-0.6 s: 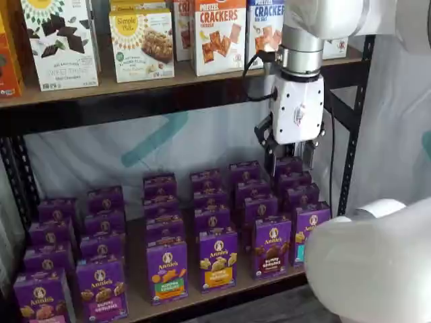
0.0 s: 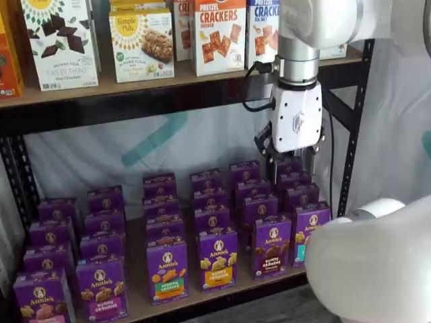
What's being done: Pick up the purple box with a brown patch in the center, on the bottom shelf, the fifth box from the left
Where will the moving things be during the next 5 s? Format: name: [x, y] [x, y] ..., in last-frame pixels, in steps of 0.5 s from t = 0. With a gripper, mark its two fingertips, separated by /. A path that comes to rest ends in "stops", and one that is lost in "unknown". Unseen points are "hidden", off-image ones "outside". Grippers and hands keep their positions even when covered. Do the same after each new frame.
white gripper with black fingers: [274, 184]/[312, 176] [270, 201]/[307, 192] [267, 217]/[302, 208] [264, 227]/[299, 219] [262, 234]/[296, 226] [260, 239]/[294, 232] [258, 241]/[291, 234] [258, 240]/[289, 233] [258, 236]/[288, 230] [258, 232]/[286, 226] [259, 231]/[286, 225]

